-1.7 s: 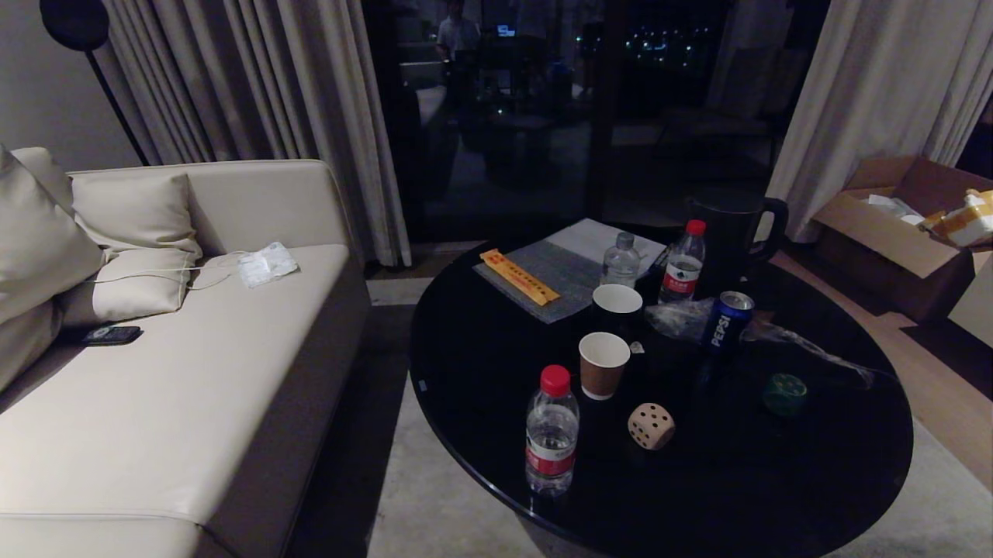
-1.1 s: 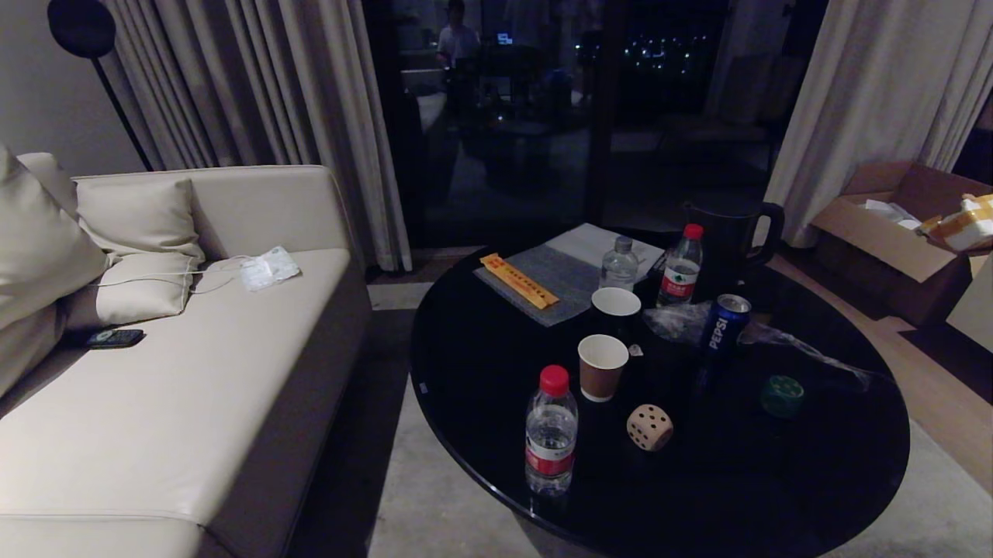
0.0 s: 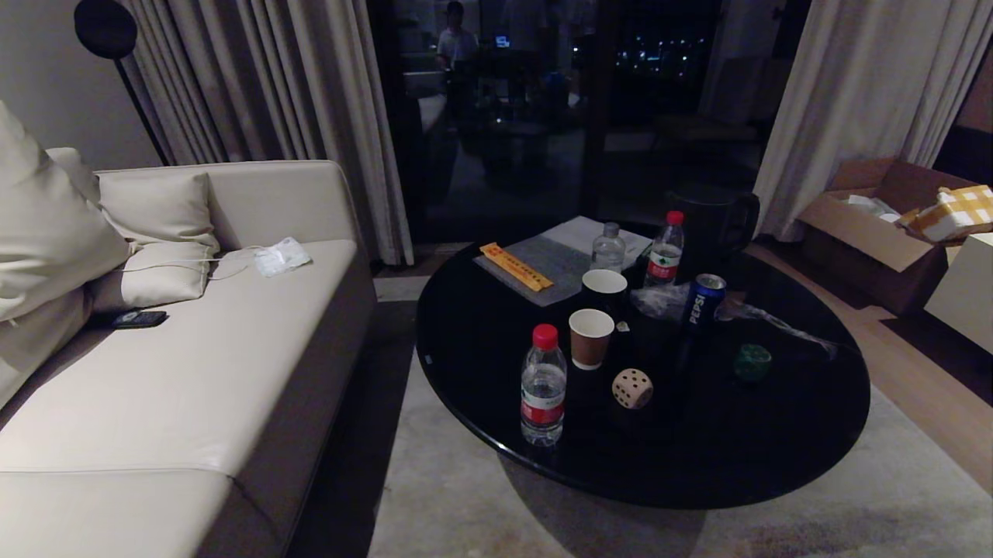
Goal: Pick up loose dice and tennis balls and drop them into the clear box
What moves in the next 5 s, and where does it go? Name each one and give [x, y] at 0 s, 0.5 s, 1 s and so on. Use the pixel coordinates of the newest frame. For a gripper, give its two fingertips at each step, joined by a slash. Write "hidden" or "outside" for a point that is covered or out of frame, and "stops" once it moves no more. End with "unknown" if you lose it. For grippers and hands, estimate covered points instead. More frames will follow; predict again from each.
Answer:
yellow-green tennis ball: hidden hidden hidden hidden hidden hidden hidden hidden [710, 524] [657, 493] [649, 477]

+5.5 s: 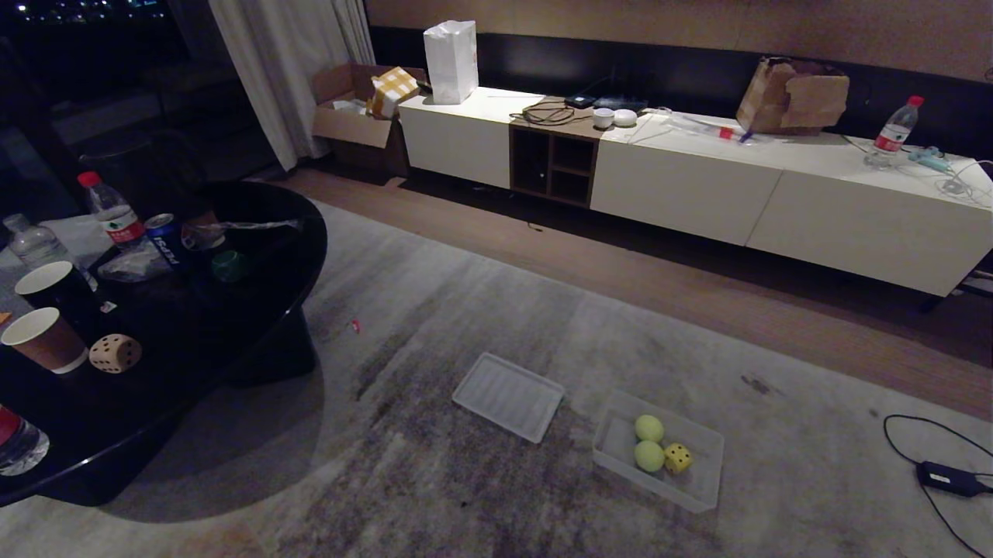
yellow-green tennis ball: [649, 456] [652, 434] [655, 412] [659, 393] [667, 373] [675, 354] [684, 335] [698, 317] [713, 302] stops
robot's right gripper: outside outside outside outside outside outside outside outside outside outside [929, 441]/[978, 452]

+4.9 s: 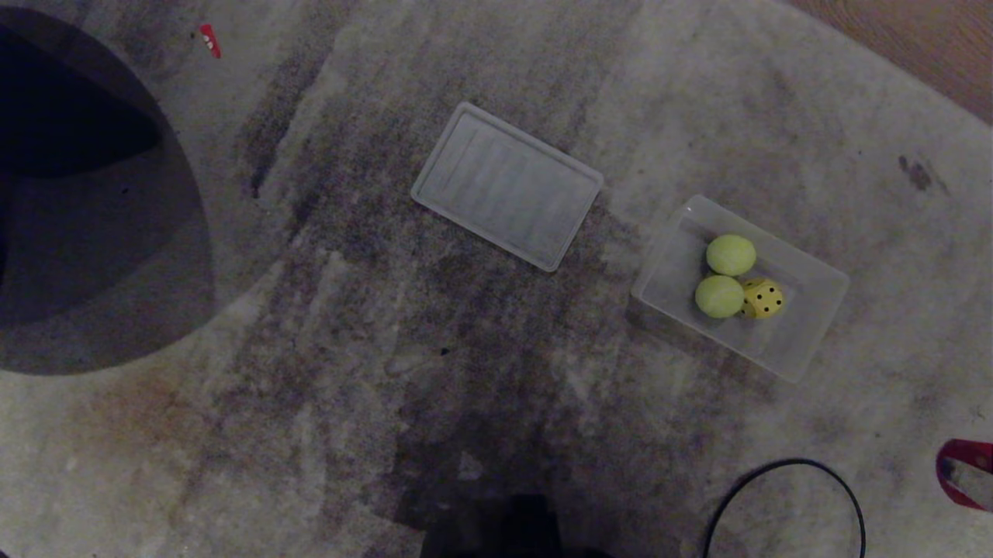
red die: [968, 474] [841, 344] [770, 302] [761, 335] [751, 336] stops
yellow-green tennis ball: [718, 296] [718, 296] [718, 295] [677, 284] stops
robot's right gripper: [952, 463]/outside [818, 332]/[856, 346] [774, 295]/[814, 314] [753, 281]/[805, 306] [791, 318]/[829, 333] [924, 421]/[926, 421] outside outside outside outside outside

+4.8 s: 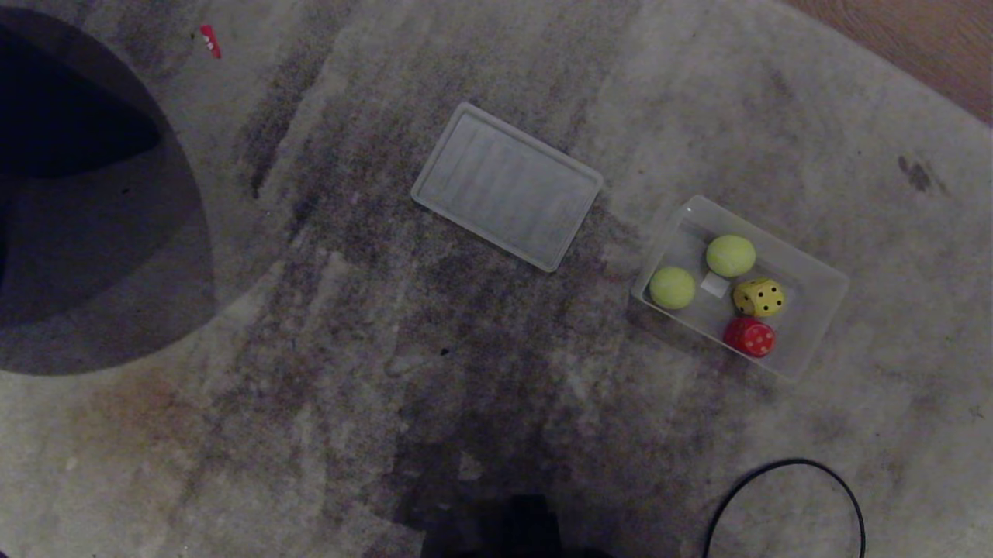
red die: [751, 336] [746, 340] [732, 353] [718, 369] [707, 386] [698, 403] [692, 421] [687, 439] [683, 458] [681, 474] [680, 488]
yellow-green tennis ball: [672, 288] [669, 293] [658, 308] [647, 325] [638, 344] [630, 364] [624, 383] [621, 404] [618, 424] [616, 440] [615, 455]

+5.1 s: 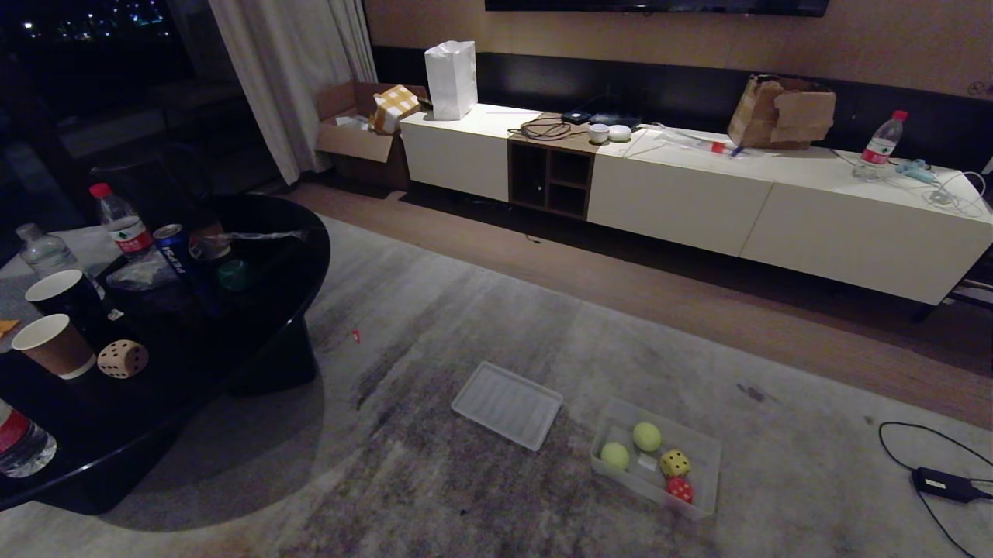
red die: [680, 490] [751, 533] hidden hidden hidden hidden hidden hidden hidden hidden hidden
yellow-green tennis ball: [614, 457] [681, 483] [775, 539] hidden hidden hidden hidden hidden hidden hidden hidden

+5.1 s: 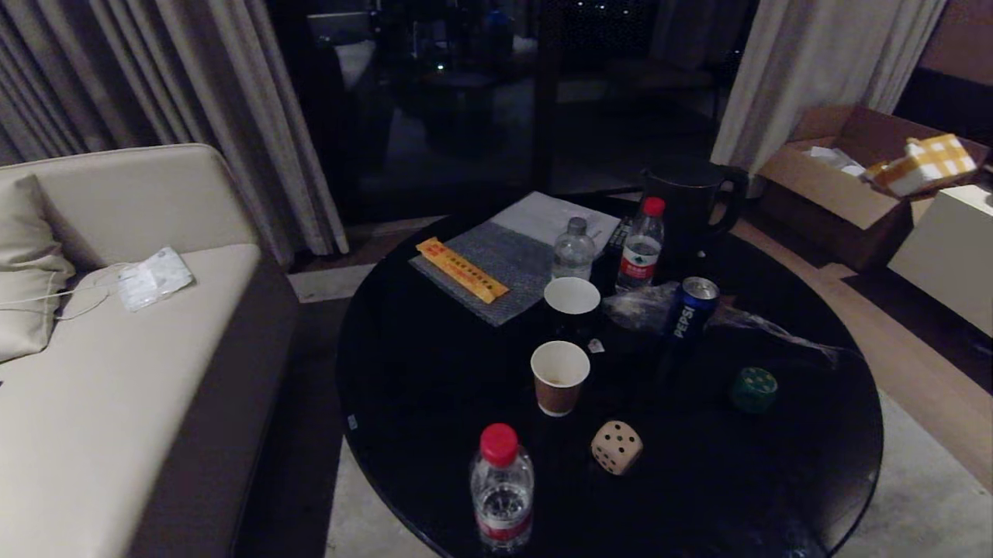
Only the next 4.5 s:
robot's right gripper: outside outside outside [973, 450]/[975, 450] [762, 383]/[772, 384] [672, 354]/[710, 357] [649, 338]/[695, 328] [651, 345]/[694, 327] [647, 369]/[681, 344] [638, 360]/[672, 334]

